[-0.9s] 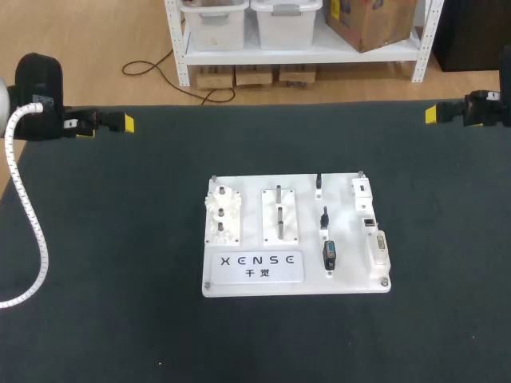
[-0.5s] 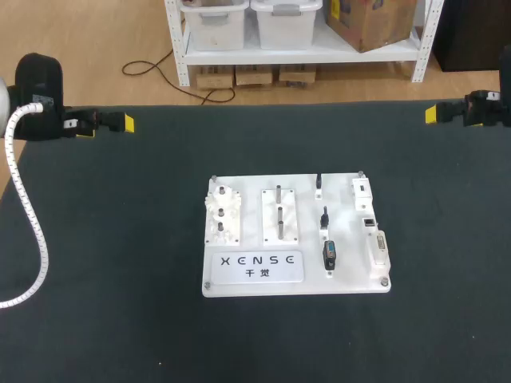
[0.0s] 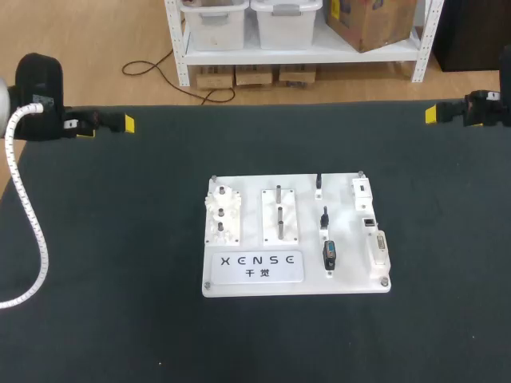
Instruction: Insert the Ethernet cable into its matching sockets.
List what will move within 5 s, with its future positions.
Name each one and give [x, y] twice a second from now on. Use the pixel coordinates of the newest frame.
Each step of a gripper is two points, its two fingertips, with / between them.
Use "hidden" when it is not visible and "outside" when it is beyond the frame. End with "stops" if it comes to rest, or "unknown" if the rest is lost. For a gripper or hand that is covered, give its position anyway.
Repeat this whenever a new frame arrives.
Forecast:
robot's left gripper: [94, 132]/[131, 128] [143, 134]/[172, 150] [197, 152]/[206, 185] [229, 171]/[229, 208] [241, 181]/[248, 217] stops
robot's right gripper: [429, 119]/[464, 121] [429, 118]/[464, 121] [429, 118]/[464, 121] [429, 118]/[464, 121] [429, 118]/[464, 121] [413, 117]/[449, 117] [338, 143]/[384, 147] [300, 201]/[351, 197] [304, 215]/[353, 210] [307, 220]/[348, 214] [323, 220]/[330, 218]

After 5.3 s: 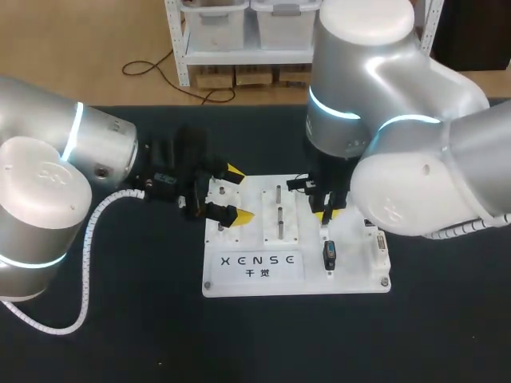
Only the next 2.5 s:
black Ethernet plug: [327, 215] [349, 205] [370, 206] [375, 210] [373, 212] [372, 214]
robot's right gripper: [324, 217]/[331, 216] [344, 204]/[351, 203] [370, 208]/[377, 208] [371, 210]/[378, 209] [370, 212]/[377, 211] [369, 216]/[376, 215]

